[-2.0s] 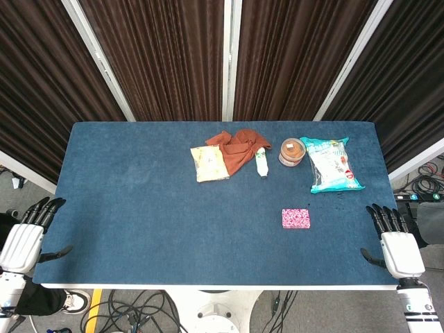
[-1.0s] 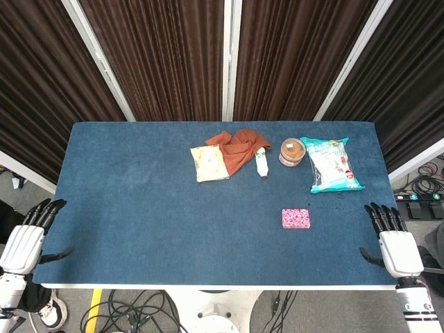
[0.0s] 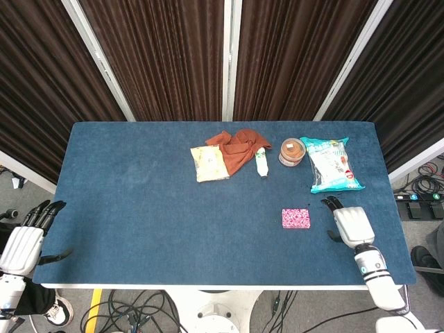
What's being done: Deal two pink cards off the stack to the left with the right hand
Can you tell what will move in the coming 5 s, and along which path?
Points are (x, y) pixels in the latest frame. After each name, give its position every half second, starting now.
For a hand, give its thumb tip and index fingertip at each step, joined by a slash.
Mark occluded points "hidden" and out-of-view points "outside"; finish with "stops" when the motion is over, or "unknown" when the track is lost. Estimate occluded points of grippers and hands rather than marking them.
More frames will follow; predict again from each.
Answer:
pink patterned card: (296, 218) (296, 218) (296, 218) (296, 218) (296, 218) (296, 218) (296, 218) (296, 217) (291, 213) (269, 204) (255, 205)
left robot hand: (72, 250)/(65, 203) (70, 250)/(62, 203) (67, 250)/(59, 203) (66, 250)/(58, 203) (65, 250)/(58, 203) (65, 250)/(58, 203) (65, 250)/(58, 203) (66, 250)/(59, 203) (65, 249)/(56, 203) (61, 248)/(50, 201) (58, 248)/(46, 200)
right robot hand: (328, 231)/(321, 200) (308, 230)/(301, 201) (301, 230)/(292, 201) (297, 230)/(289, 203) (296, 230)/(289, 205) (296, 228)/(289, 205) (296, 227)/(290, 205) (297, 226)/(290, 205) (292, 222)/(284, 201) (271, 213)/(261, 192) (257, 215)/(247, 192)

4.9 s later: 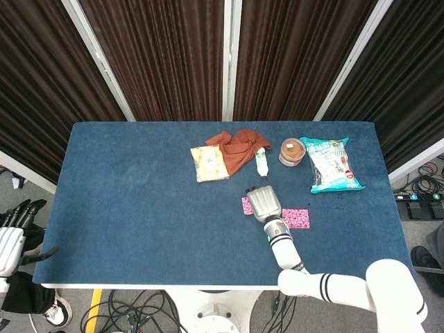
pink patterned card: (296, 219) (296, 219) (296, 219) (296, 219) (296, 219) (295, 218) (292, 216) (278, 217) (260, 230) (258, 235) (258, 235)
right robot hand: (257, 214)/(247, 193) (257, 215)/(245, 189) (287, 224)/(276, 196) (297, 230)/(288, 203) (296, 229)/(288, 206) (295, 228)/(288, 206) (293, 226)/(286, 204) (281, 227)/(271, 205) (264, 239)/(250, 219) (262, 244)/(247, 224) (266, 244)/(250, 221)

